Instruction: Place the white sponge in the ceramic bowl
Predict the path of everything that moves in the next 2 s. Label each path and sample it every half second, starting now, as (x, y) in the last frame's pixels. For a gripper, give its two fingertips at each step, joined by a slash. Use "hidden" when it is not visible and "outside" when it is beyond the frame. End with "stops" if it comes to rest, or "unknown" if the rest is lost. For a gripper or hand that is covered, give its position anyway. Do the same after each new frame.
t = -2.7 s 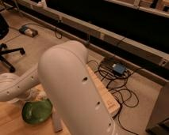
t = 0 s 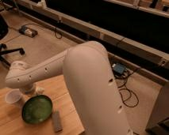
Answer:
white sponge: (39, 91) (41, 92) (43, 94) (43, 95) (41, 97)
robot gripper: (35, 96)/(38, 91) (36, 97)/(39, 92) (39, 98)/(42, 92) (38, 100)/(41, 94) (36, 102)/(40, 97)

